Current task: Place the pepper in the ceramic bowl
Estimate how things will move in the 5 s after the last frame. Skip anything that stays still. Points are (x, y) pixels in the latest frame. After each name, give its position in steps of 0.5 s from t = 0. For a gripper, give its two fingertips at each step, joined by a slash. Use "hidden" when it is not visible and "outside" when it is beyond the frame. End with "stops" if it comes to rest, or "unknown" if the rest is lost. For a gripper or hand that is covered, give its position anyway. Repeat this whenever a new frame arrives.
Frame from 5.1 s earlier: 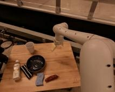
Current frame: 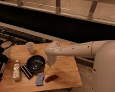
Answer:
dark red pepper: (52, 78) (51, 78) (51, 78) (51, 78) (51, 78) (50, 78) (50, 78) (50, 78) stops
robot's right gripper: (46, 72)/(54, 63) (46, 71)/(54, 62) (45, 72)/(53, 62) (46, 74)/(52, 64) (48, 80)/(54, 69) (53, 82)/(59, 72) (51, 81)/(57, 71) (51, 83)/(57, 72) (50, 83)/(55, 72) (52, 81)/(55, 75) (52, 79)/(53, 76)

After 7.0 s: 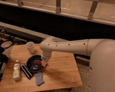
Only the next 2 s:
dark red pepper: (40, 63) (39, 62) (36, 61) stops
robot's right gripper: (44, 65)/(45, 63) (43, 64)/(45, 61) (39, 63)/(41, 60) (39, 65)/(42, 59) (38, 67)/(42, 57)

